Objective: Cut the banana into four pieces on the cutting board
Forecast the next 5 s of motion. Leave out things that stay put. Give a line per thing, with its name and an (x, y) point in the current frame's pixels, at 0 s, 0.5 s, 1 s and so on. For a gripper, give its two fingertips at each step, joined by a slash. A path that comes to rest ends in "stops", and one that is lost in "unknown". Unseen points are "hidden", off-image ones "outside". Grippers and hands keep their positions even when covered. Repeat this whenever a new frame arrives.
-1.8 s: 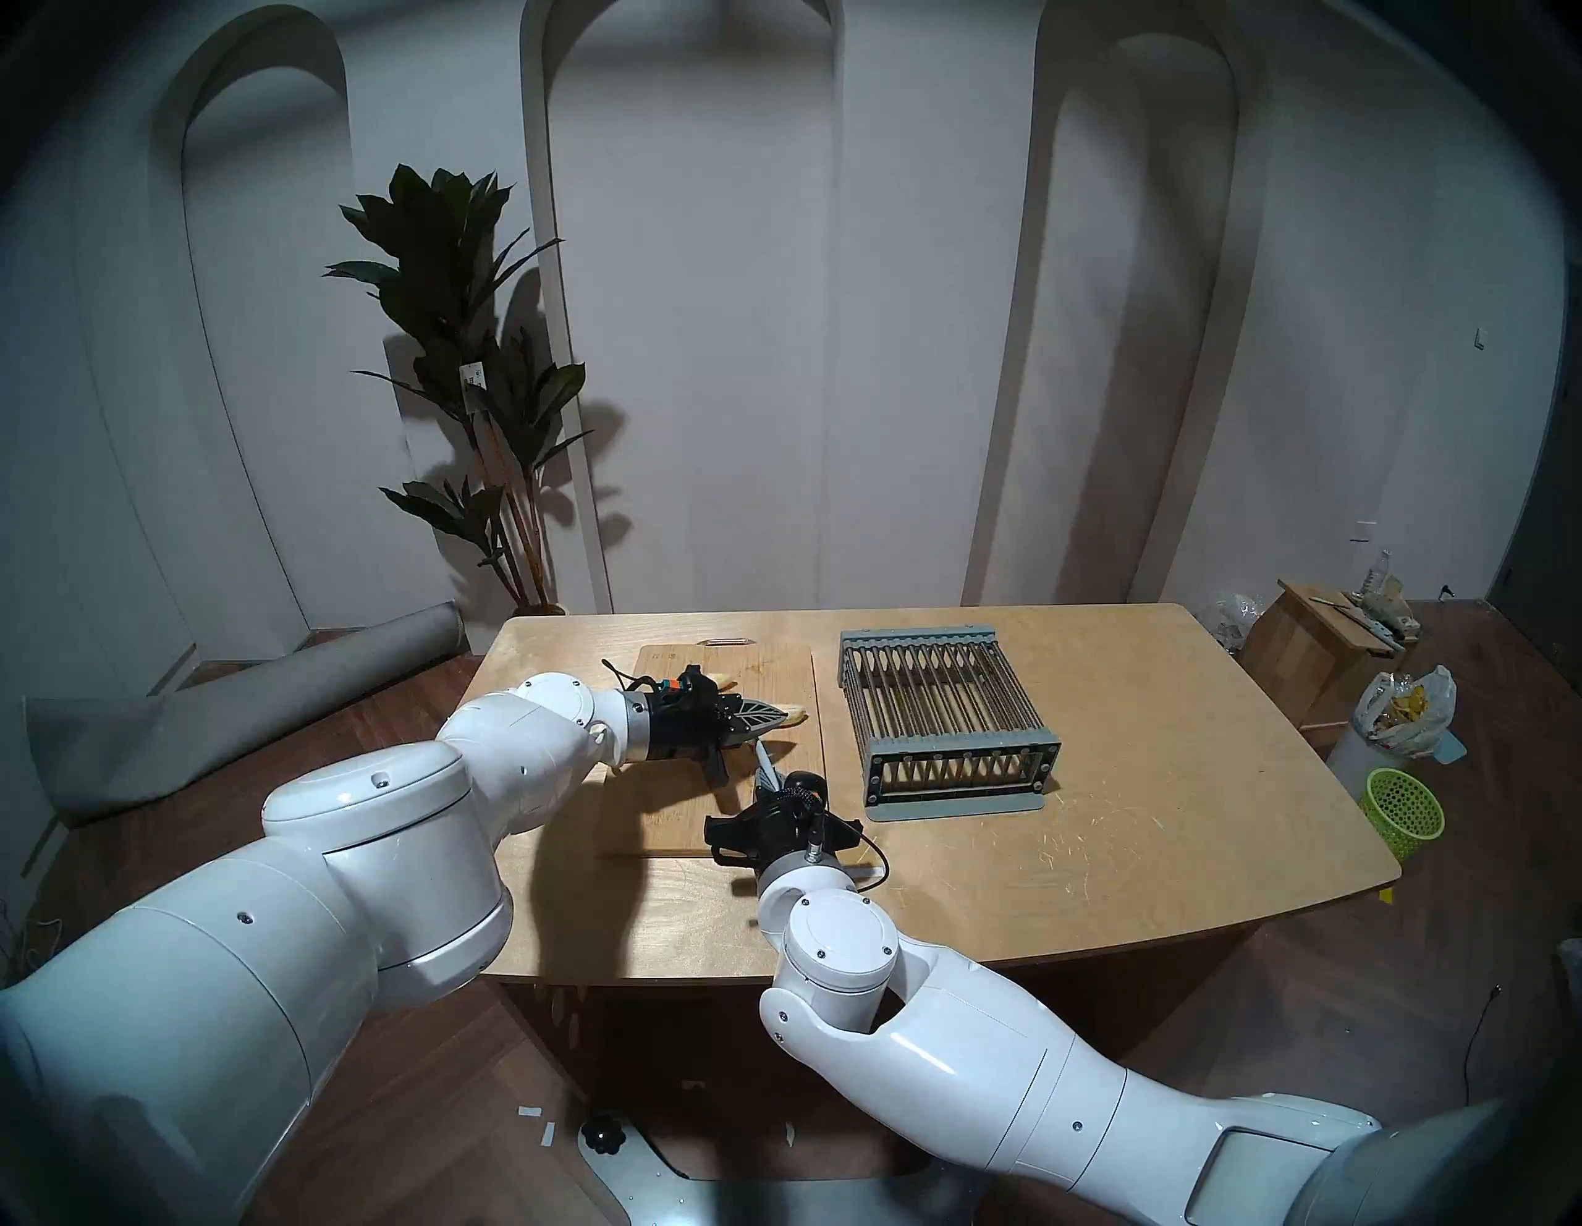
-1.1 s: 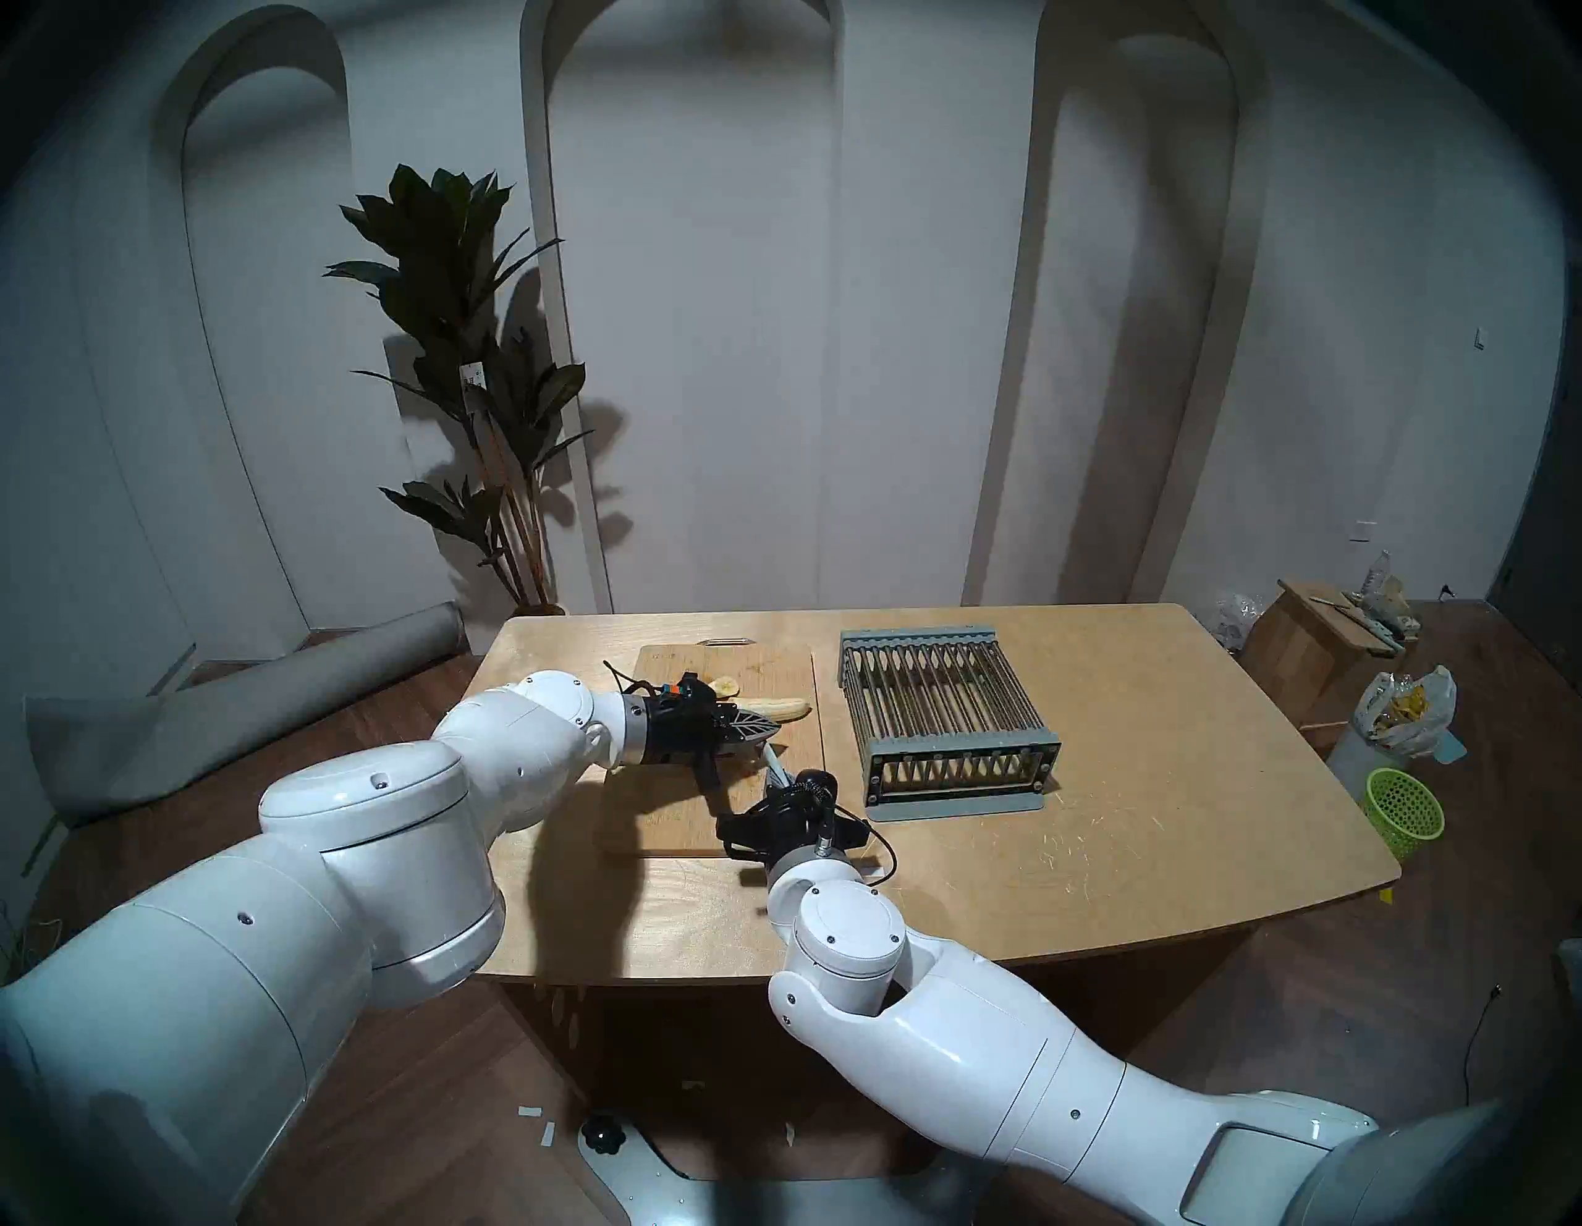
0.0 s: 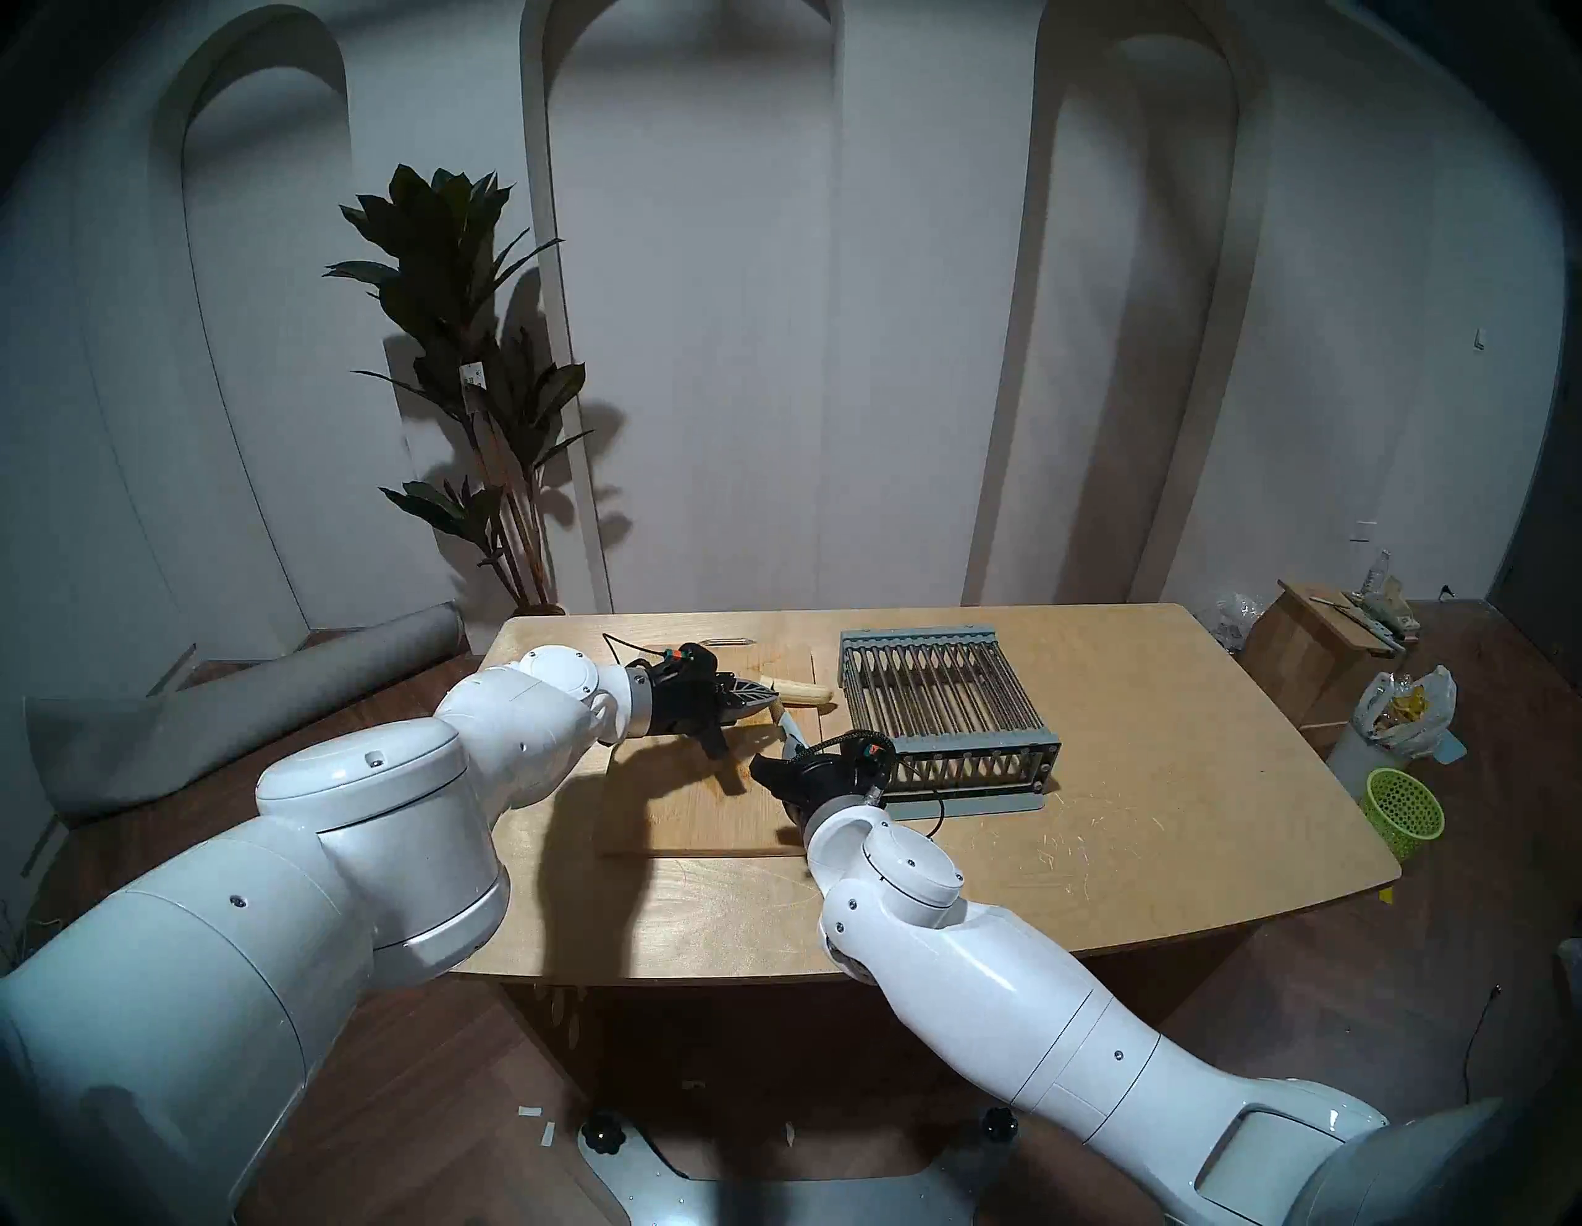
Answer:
small knife: (798, 741) (785, 737) (772, 732) (759, 727) (756, 712) (769, 694) (784, 681) (789, 674) (781, 675) stops
robot's left gripper: (765, 699)/(766, 700) (752, 695)/(753, 696) (746, 704)/(747, 705) (726, 662)/(727, 664) (661, 482)/(663, 482) (559, 412)/(561, 412) (516, 417)/(518, 417) (488, 428)/(530, 426) (497, 440)/(543, 448) stops
robot's right gripper: (783, 744)/(781, 744) (779, 750)/(778, 749) (758, 765)/(757, 764) (738, 732)/(737, 731) (751, 729)/(750, 728) (762, 712)/(760, 711) (783, 689)/(781, 689) (780, 686)/(778, 686) (770, 690)/(767, 690) stops

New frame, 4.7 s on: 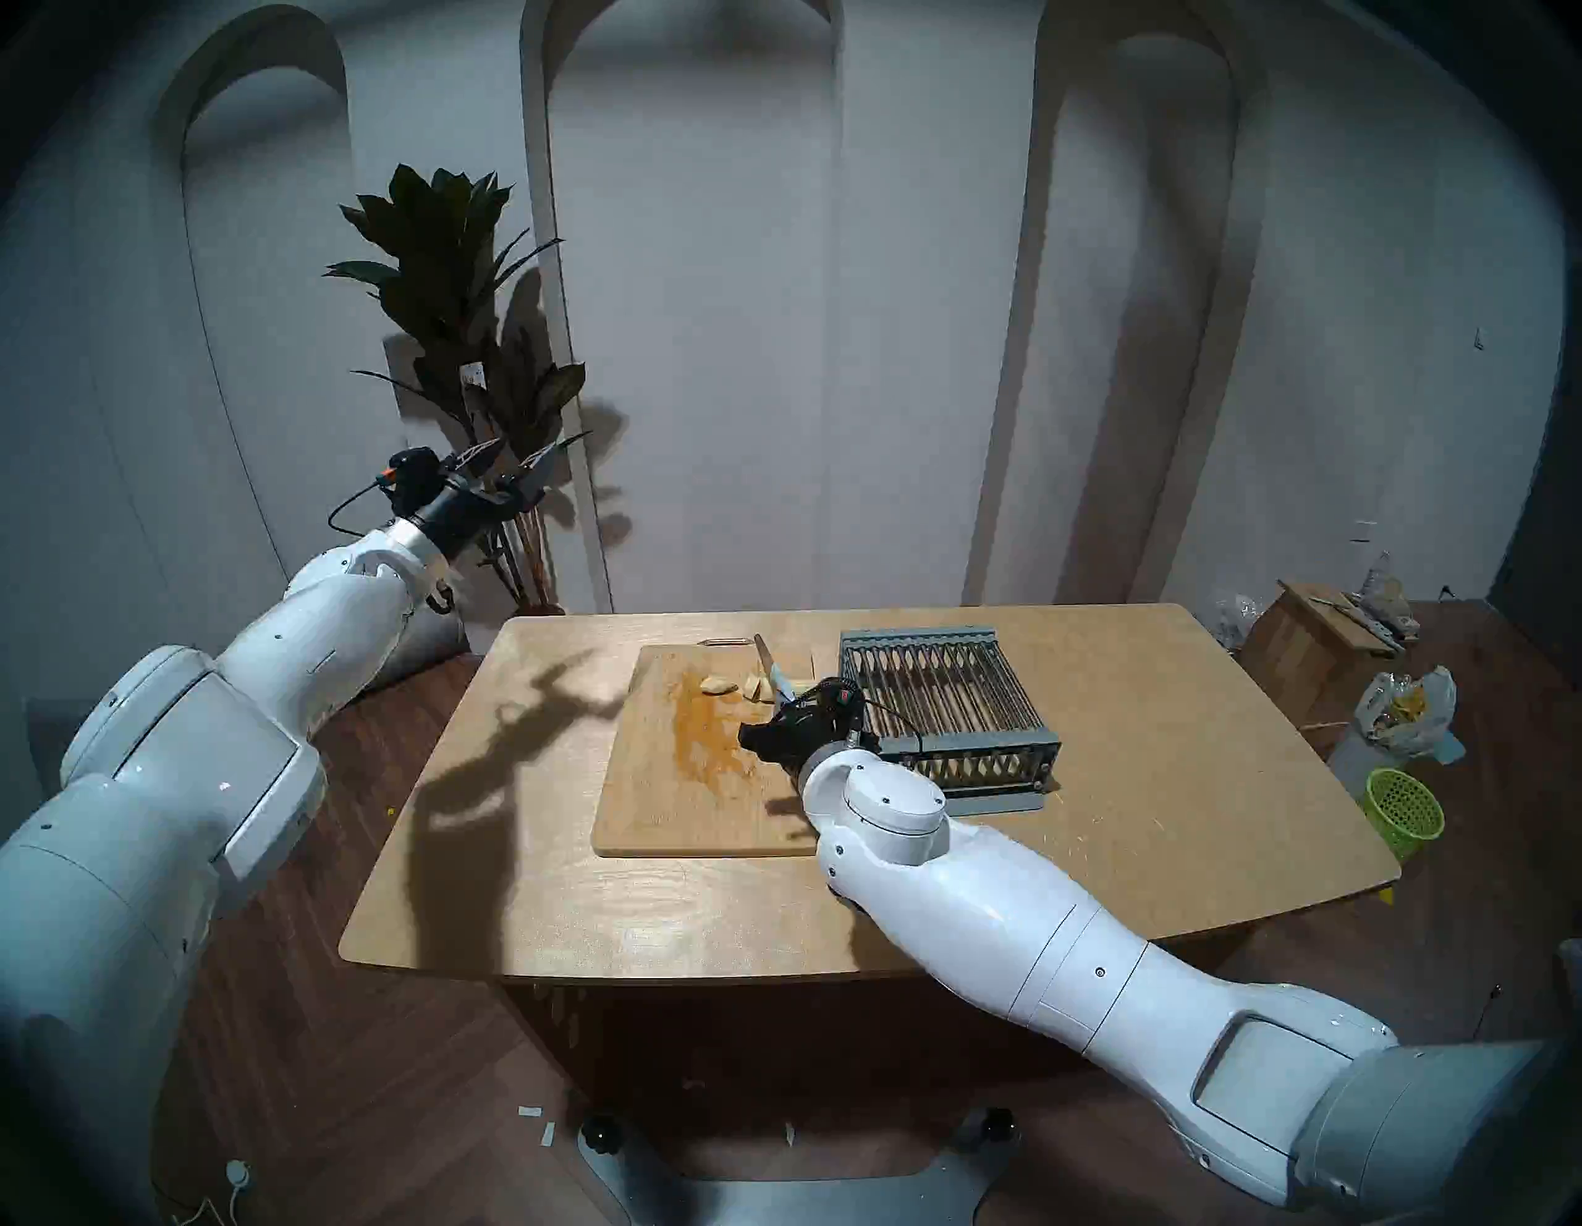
peeled banana: (781, 690) (781, 690) (781, 690) (781, 690) (779, 687) (742, 690) stops
small knife: (781, 685) (779, 685) (779, 697) (798, 697) (791, 707) (749, 704) (759, 702) (770, 703) (766, 700) (754, 690) (749, 692)
robot's left gripper: (496, 442)/(541, 448) (497, 445)/(542, 451) (501, 442)/(544, 445) (506, 430)/(548, 433) (501, 437)/(542, 439) (475, 428)/(515, 430) (469, 417)/(508, 418) (493, 419)/(533, 428) (615, 467)/(617, 468) (692, 516)/(693, 518) (719, 565)/(720, 567)
robot's right gripper: (772, 702)/(770, 702) (766, 699)/(765, 699) (770, 721)/(767, 720) (791, 718)/(789, 717) (776, 733)/(774, 732) (736, 726)/(734, 725) (747, 723)/(745, 722) (758, 725)/(756, 724) (753, 719)/(751, 719) (745, 708)/(742, 708) (737, 713)/(735, 712)

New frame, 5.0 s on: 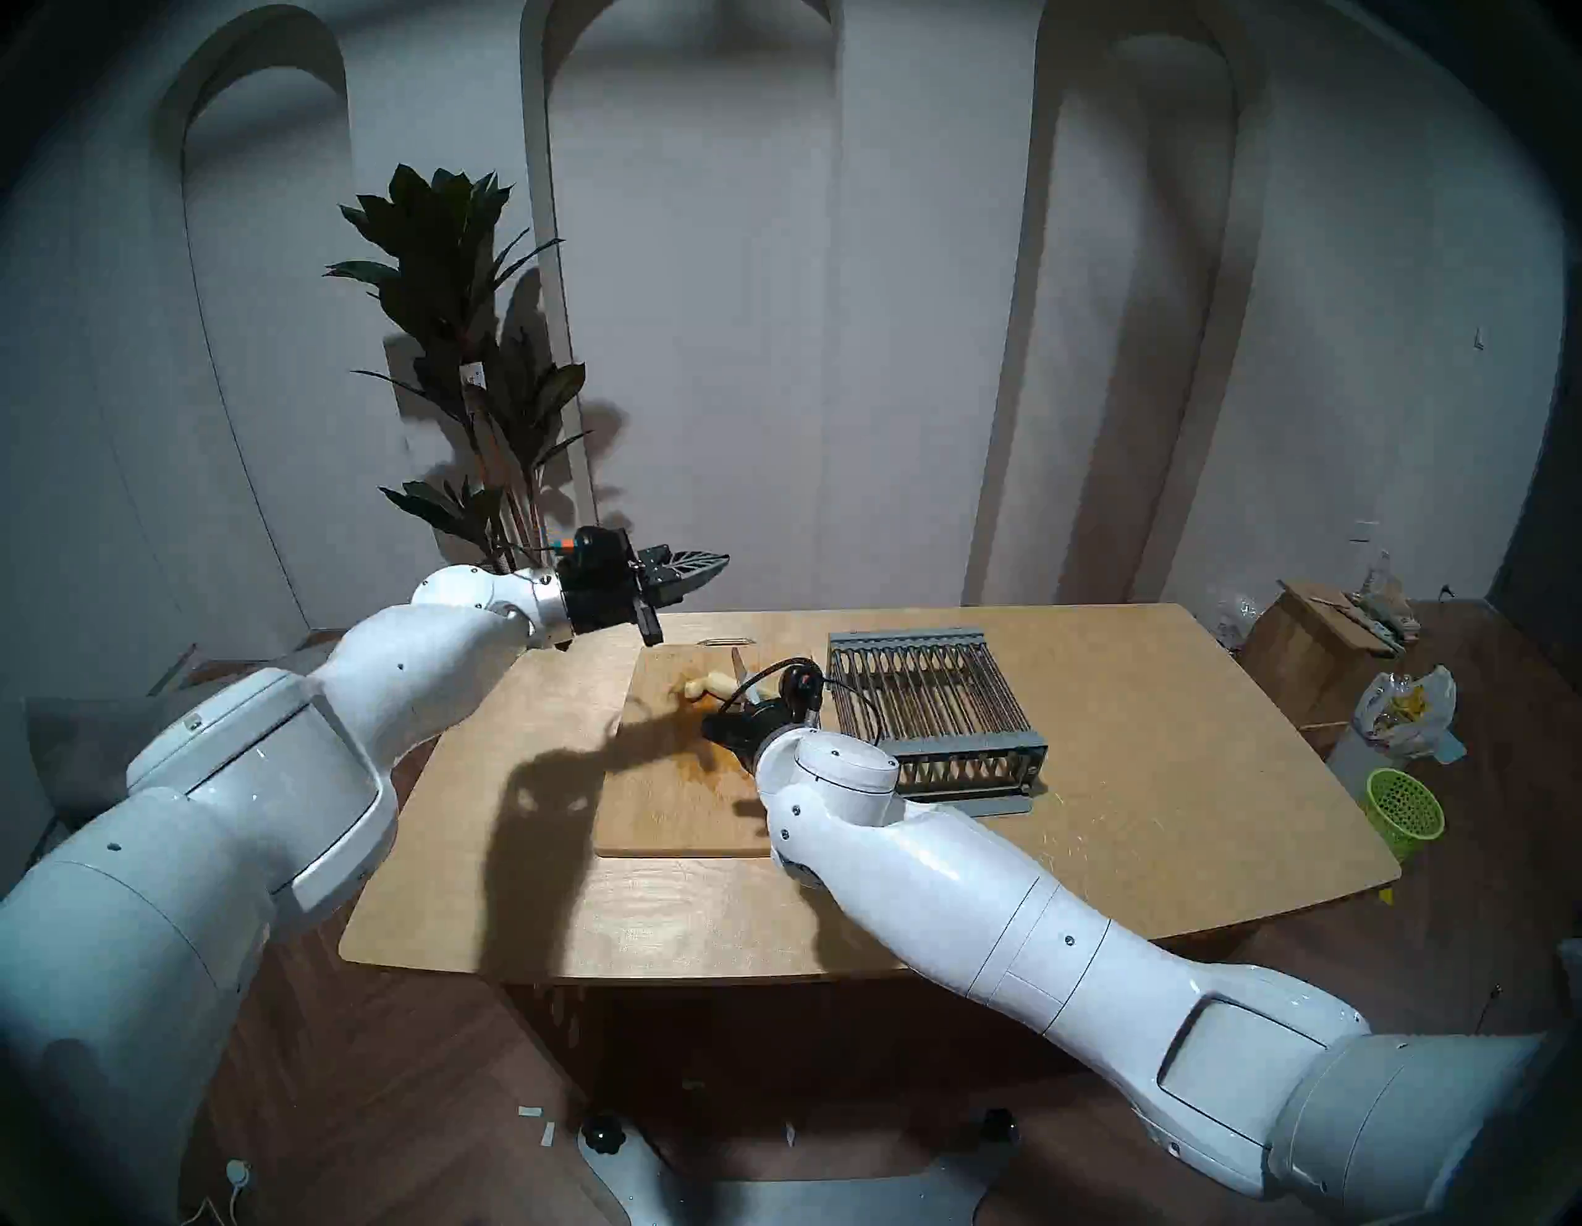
small knife: (749, 692) (749, 695) (749, 695) (752, 696) (754, 701) (754, 706) (755, 712) (756, 721) stops
robot's left gripper: (719, 565)/(720, 567) (749, 630)/(750, 631) (768, 681)/(768, 683) (783, 598)/(783, 600) (783, 593)/(783, 595) (787, 651)/(787, 652) (794, 706)/(794, 707) (793, 723)/(793, 725) (791, 738)/(791, 739) stops
robot's right gripper: (737, 713)/(735, 712) (737, 714)/(734, 713) (736, 713)/(734, 713) (741, 717)/(739, 717) (742, 724)/(740, 723) (743, 727)/(741, 727) (744, 732)/(742, 731) (745, 746)/(743, 746) (743, 760)/(741, 759) stops

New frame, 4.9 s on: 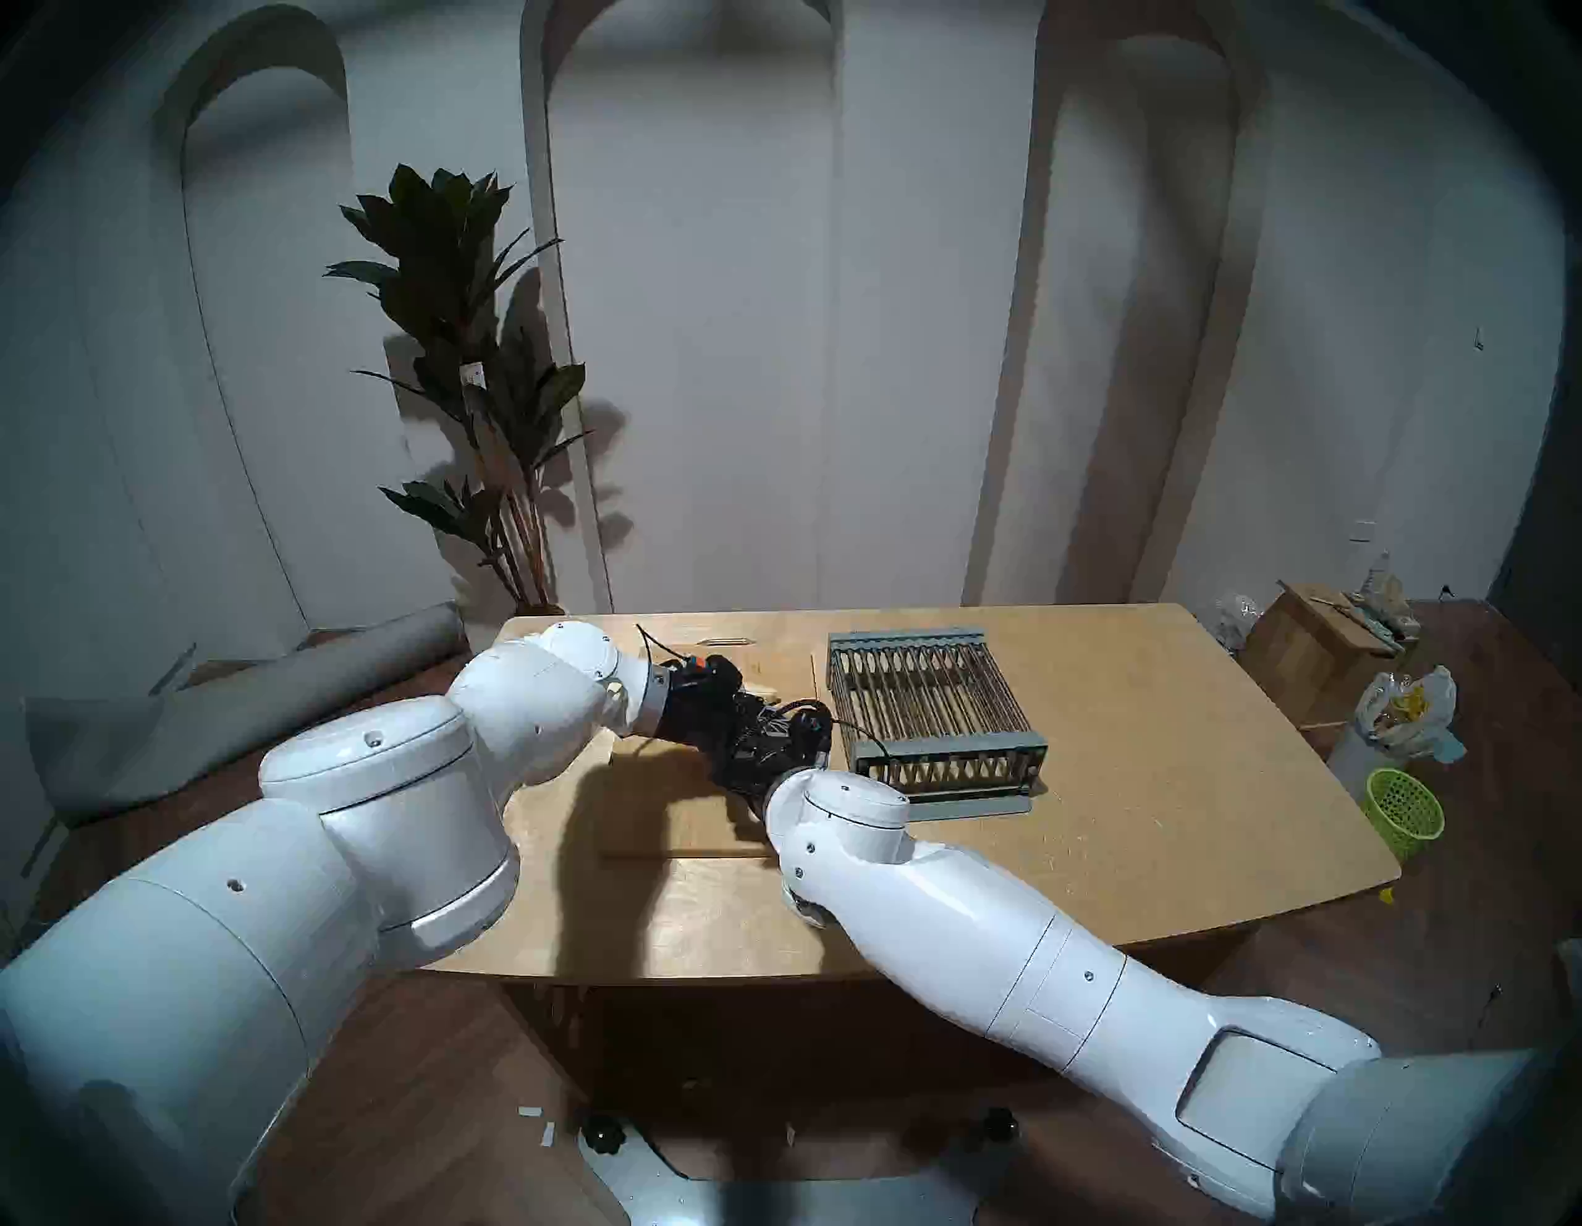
small knife: (761, 729) (774, 719) (786, 713) (788, 703) (785, 679) (774, 674) (751, 673) (743, 677) (764, 675) stops
robot's left gripper: (793, 738)/(794, 740) (796, 729)/(796, 730) (788, 728)/(788, 729) (779, 718)/(779, 720) (721, 658)/(722, 659) (708, 551)/(709, 551) (737, 532)/(739, 533) (772, 611)/(772, 613) (763, 658)/(764, 660) (770, 679)/(771, 681) (770, 658)/(771, 659)
robot's right gripper: (749, 761)/(747, 760) (761, 750)/(759, 749) (775, 745)/(772, 745) (772, 740)/(770, 739) (776, 702)/(774, 701) (763, 699)/(761, 699) (733, 702)/(731, 701) (728, 705)/(726, 704) (758, 697)/(756, 697) stops

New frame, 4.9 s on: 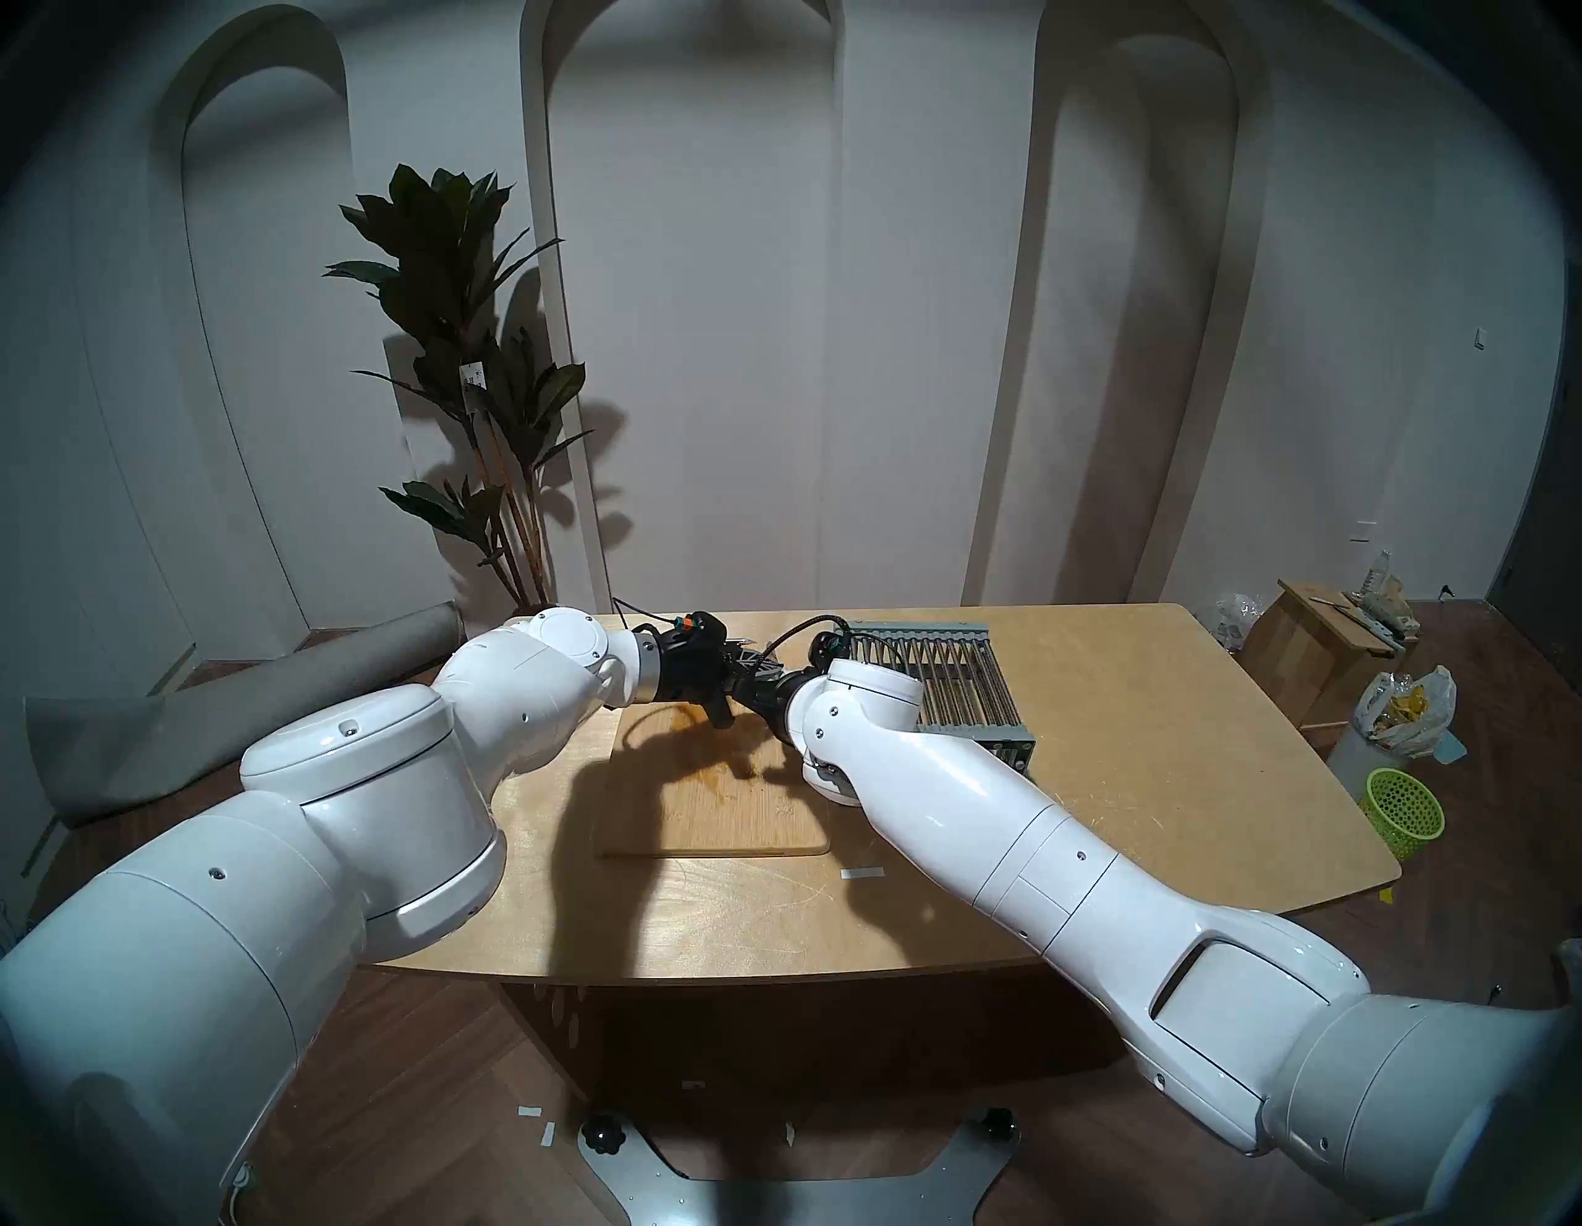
robot's left gripper: (771, 668)/(772, 670) (777, 633)/(778, 634) (783, 676)/(784, 677) (773, 685)/(773, 687) (772, 691)/(773, 692) (773, 691)/(774, 693) (773, 691)/(773, 693) (763, 697)/(763, 699) (752, 747)/(752, 748) (741, 725)/(742, 727) (716, 583)/(717, 585)

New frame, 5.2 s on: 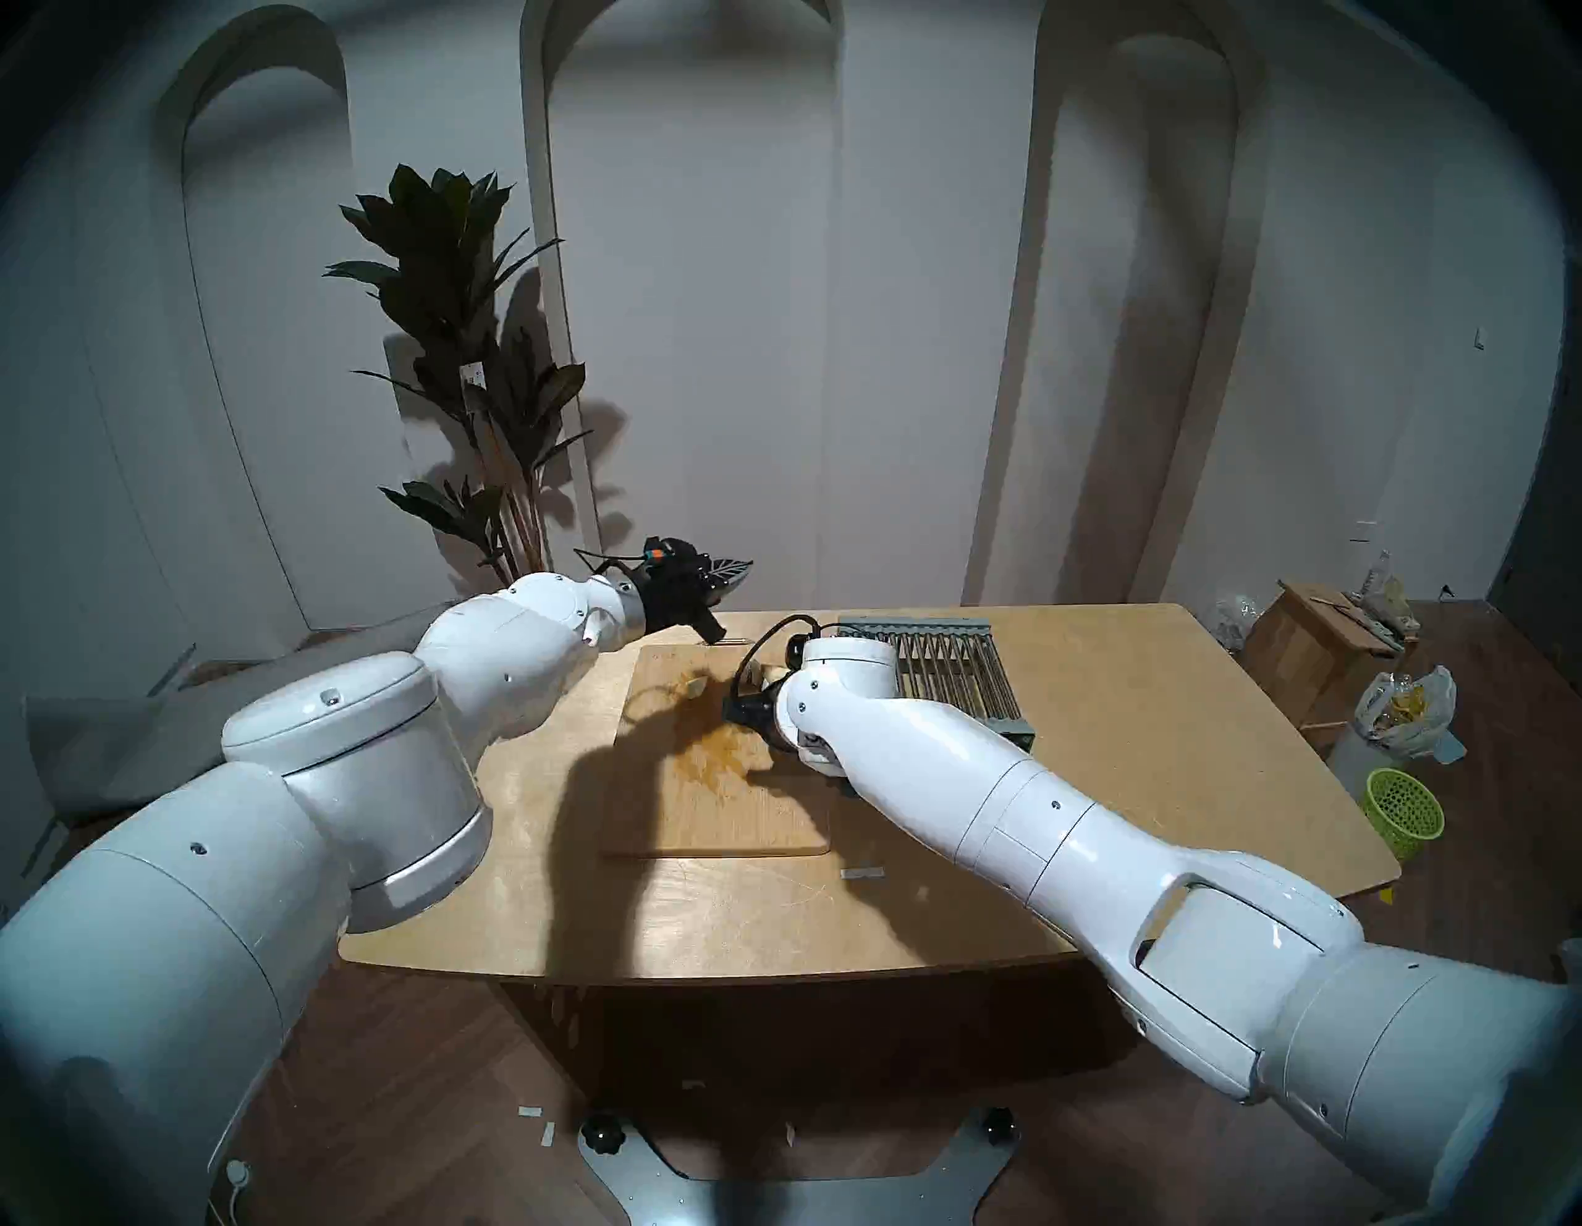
metal dish rack: (932, 707) (929, 708) (927, 711) (927, 712) (927, 712) (924, 713) (921, 714) (917, 719) (912, 726) (908, 733) (909, 738)
robot's left gripper: (739, 568)/(740, 570) (781, 651)/(782, 653) (768, 703)/(769, 704) (765, 714)/(765, 715) (754, 715)/(754, 717) (718, 743)/(719, 744) (629, 622)/(630, 623) (559, 553)/(560, 553) (523, 546)/(523, 546) (515, 500)/(515, 499) (492, 396)/(492, 395)
robot's right gripper: (757, 724)/(755, 724) (754, 729)/(752, 729) (749, 734)/(747, 734) (749, 735)/(747, 735) (749, 734)/(747, 734) (747, 730)/(746, 730) (744, 723)/(742, 722) (731, 722)/(729, 721) (735, 737)/(733, 736) (729, 761)/(727, 761) (759, 761)/(756, 760)

